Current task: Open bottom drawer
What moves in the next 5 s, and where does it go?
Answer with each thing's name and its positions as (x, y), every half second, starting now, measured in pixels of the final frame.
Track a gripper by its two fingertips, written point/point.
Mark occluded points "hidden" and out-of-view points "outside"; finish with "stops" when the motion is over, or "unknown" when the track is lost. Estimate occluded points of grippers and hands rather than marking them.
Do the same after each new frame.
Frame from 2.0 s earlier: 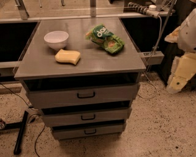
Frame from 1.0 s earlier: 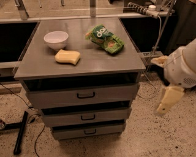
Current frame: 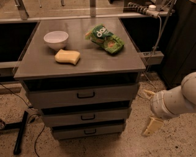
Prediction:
robot gripper with yellow fingers: (143, 90)/(144, 136) (141, 92)/(142, 137) (136, 100)/(139, 141) (133, 105)/(137, 143) (130, 108)/(134, 144) (126, 112)/(131, 146) (123, 116)/(128, 148) (121, 121)/(126, 152) (119, 125)/(124, 154) (119, 122)/(122, 151) (117, 121)/(120, 150)

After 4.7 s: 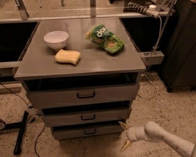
grey drawer with black handle: (89, 130) (89, 130) (89, 130) (89, 130) (89, 130) (89, 130) (89, 130) (89, 130) (89, 132) (89, 134) (89, 135)
robot gripper with yellow fingers: (119, 121)/(122, 150) (117, 121)/(120, 149) (115, 121)/(118, 148) (113, 121)/(116, 147) (113, 120)/(114, 145) (112, 120)/(113, 143) (112, 120)/(111, 141) (110, 121)/(110, 137) (110, 124)/(110, 135) (111, 127)/(112, 136) (113, 131)/(113, 136)

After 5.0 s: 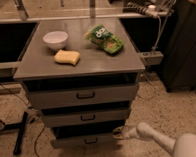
robot gripper with yellow fingers: (113, 131)/(113, 136) (113, 131)/(113, 136) (113, 128)/(114, 136) (115, 123)/(116, 145) (115, 122)/(117, 148) (114, 123)/(116, 147) (113, 125)/(114, 141) (113, 128)/(113, 137) (113, 132)/(113, 138) (113, 131)/(113, 139) (113, 129)/(113, 140)

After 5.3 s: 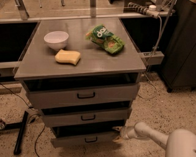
robot gripper with yellow fingers: (112, 128)/(113, 141) (112, 127)/(113, 141) (112, 129)/(113, 139) (113, 133)/(113, 138) (115, 138)/(115, 142) (117, 142)/(118, 146) (118, 144)/(118, 147) (117, 140)/(118, 149) (117, 127)/(119, 156) (116, 126)/(118, 155) (113, 123)/(114, 151)

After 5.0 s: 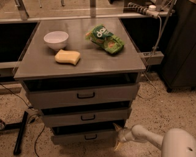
grey drawer with black handle: (89, 133) (89, 133) (89, 133) (89, 135) (89, 136) (89, 136) (89, 136) (89, 136) (89, 136) (90, 138) (90, 138)
robot gripper with yellow fingers: (113, 123)/(114, 151) (113, 124)/(114, 148) (112, 125)/(112, 142) (112, 130)/(112, 140) (112, 133)/(112, 140) (112, 133)/(112, 139) (112, 132)/(112, 138) (112, 131)/(113, 142) (113, 132)/(113, 139) (114, 135)/(114, 142) (114, 136)/(114, 143)

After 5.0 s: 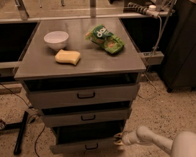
grey drawer with black handle: (90, 138) (89, 140) (90, 140) (90, 139) (90, 140) (90, 141) (90, 142) (90, 144) stops
robot gripper with yellow fingers: (114, 136)/(114, 143) (114, 139)/(114, 145) (114, 138)/(115, 145) (114, 137)/(114, 147) (114, 138)/(115, 147) (115, 140)/(116, 147) (116, 142)/(116, 149) (116, 145)/(116, 152) (117, 146)/(117, 153) stops

